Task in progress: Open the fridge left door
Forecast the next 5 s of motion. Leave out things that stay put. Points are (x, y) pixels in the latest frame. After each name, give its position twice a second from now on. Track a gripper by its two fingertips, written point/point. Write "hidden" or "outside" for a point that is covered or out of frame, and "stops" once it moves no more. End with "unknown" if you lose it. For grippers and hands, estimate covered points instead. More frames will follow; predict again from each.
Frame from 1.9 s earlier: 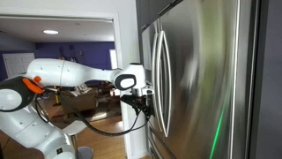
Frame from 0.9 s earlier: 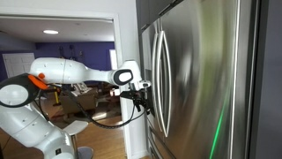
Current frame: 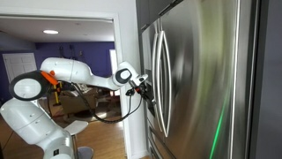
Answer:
gripper: (155, 104)/(150, 103) (155, 103)/(150, 102) (155, 103)/(151, 102) (155, 102)/(151, 101) (156, 99)/(152, 99) (158, 97)/(154, 97) (159, 97)/(155, 97) (159, 98)/(157, 97) (159, 97)/(157, 97) (157, 98)/(155, 97) (157, 98)/(155, 97)

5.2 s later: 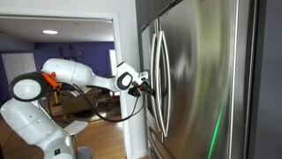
stainless steel fridge door with dispenser: (152, 79) (152, 79) (152, 79) (152, 79) (151, 79) (151, 80) (149, 80) (147, 80) (145, 81) (143, 81) (140, 81)
gripper: (157, 98)/(154, 97) (156, 98)/(154, 97) (156, 98)/(154, 97) (156, 98)/(154, 97) (156, 98)/(154, 97) (153, 98)/(151, 97) (142, 99)/(141, 98) (135, 101)/(132, 100) (132, 101)/(128, 100) (130, 101)/(127, 100) (123, 100)/(121, 98)

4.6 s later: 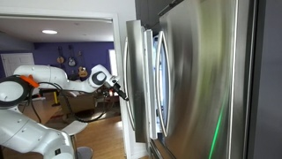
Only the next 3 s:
stainless steel fridge door with dispenser: (142, 81) (139, 81) stops
gripper: (129, 101)/(126, 99) (122, 100)/(119, 98) (117, 98)/(114, 96) (115, 98)/(112, 97) (111, 100)/(107, 99) (111, 95)/(109, 97) (111, 87)/(109, 89)

